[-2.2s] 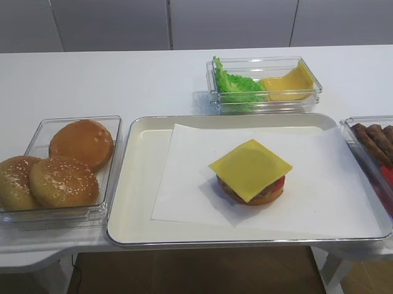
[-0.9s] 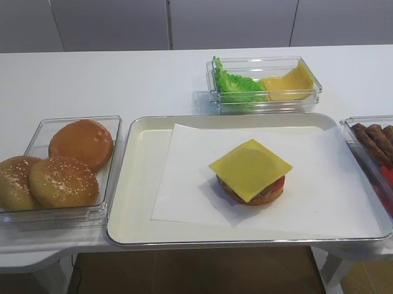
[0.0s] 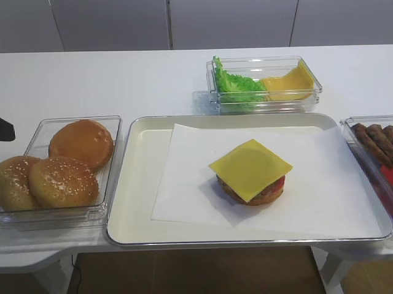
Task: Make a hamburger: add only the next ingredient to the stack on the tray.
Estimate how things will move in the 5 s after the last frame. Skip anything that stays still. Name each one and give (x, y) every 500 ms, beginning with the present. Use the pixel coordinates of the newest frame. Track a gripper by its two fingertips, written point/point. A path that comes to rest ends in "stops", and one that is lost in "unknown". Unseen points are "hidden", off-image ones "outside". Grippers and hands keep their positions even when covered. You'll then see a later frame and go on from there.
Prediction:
sesame top bun: (21, 183) (21, 183) (22, 183) (24, 184) (29, 182) (25, 141) (44, 92) (134, 96) (230, 133) (255, 143) (256, 148)
sesame top bun: (64, 183) (64, 183) (64, 183) (65, 184) (68, 182) (71, 179) (63, 189) stops
robot's left gripper: outside/(3, 127) outside/(4, 143) outside/(12, 166) outside/(11, 170) (7, 171)/(16, 166) (3, 135)/(11, 131) (12, 74)/(18, 68) (104, 79)/(109, 74) (216, 128)/(223, 123) (235, 129)/(241, 122) (237, 143)/(243, 137)

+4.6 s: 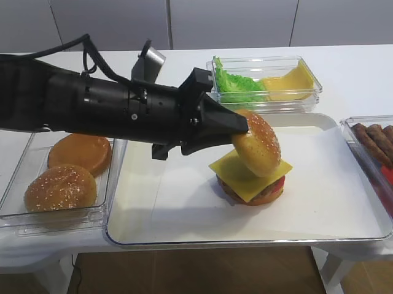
sesame top bun: (256, 143) (255, 149) (255, 154) (255, 154) (252, 149) (255, 149) (258, 150) (260, 150) (259, 151) (256, 154) (252, 157)
robot's left gripper: (237, 132)/(242, 125) (237, 144)/(243, 138) (237, 145)/(242, 139) (237, 145)/(243, 139) (234, 139)/(239, 133) (239, 128)/(244, 122) (242, 142)/(247, 136) (243, 141)/(248, 136) (241, 143)/(250, 133) (236, 152)/(249, 140) (229, 158)/(243, 149)

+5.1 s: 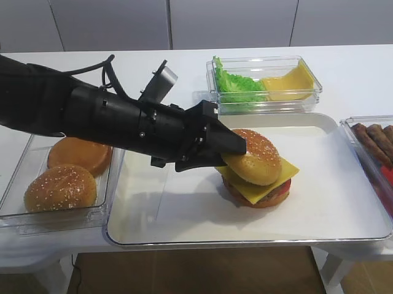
sesame top bun: (252, 157) (249, 158) (252, 158) (248, 159) (252, 160) (255, 161) (257, 162) stops
robot's left gripper: (228, 158)/(243, 148) (223, 159)/(243, 148) (227, 162)/(247, 150) (221, 164)/(242, 153) (217, 162)/(241, 150) (217, 159)/(243, 146) (226, 165)/(253, 154) (223, 161)/(252, 150) (209, 147)/(240, 136) (121, 105)/(150, 93) outside/(32, 111)

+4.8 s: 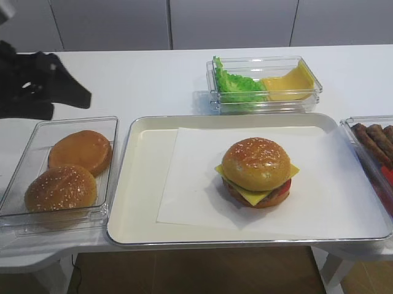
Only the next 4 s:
robot's left gripper: (59, 106)/(90, 96) outside outside outside outside stops

